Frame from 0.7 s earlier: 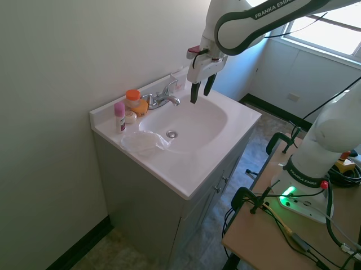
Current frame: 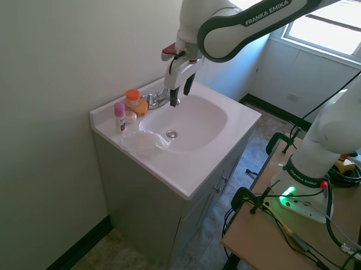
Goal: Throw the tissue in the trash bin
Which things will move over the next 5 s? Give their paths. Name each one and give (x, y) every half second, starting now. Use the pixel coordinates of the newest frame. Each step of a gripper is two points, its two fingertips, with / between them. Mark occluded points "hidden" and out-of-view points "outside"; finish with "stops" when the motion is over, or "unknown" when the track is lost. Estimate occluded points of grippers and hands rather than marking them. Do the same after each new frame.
translucent white tissue: (144, 142) (144, 142) (144, 142) (144, 143) (142, 144) (142, 141) (170, 96) (207, 52) (246, 55) (230, 79) (221, 90)
white robot gripper with black fingers: (174, 107)/(186, 95) (157, 126)/(169, 112) (139, 144)/(152, 129) (137, 145)/(148, 132) (141, 142)/(147, 134) (143, 138)/(146, 134) (175, 94)/(177, 92) (214, 50)/(216, 49) (249, 55)/(251, 55) (233, 78)/(234, 78) (224, 88)/(226, 88)

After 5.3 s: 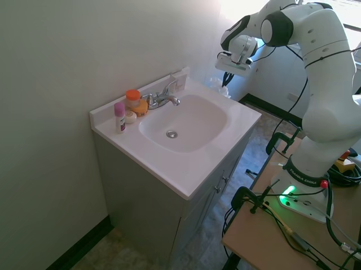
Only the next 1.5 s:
white robot gripper with black fingers: (222, 87)/(223, 87) (220, 87)/(224, 87) (219, 79)/(227, 83) (218, 67)/(230, 72)

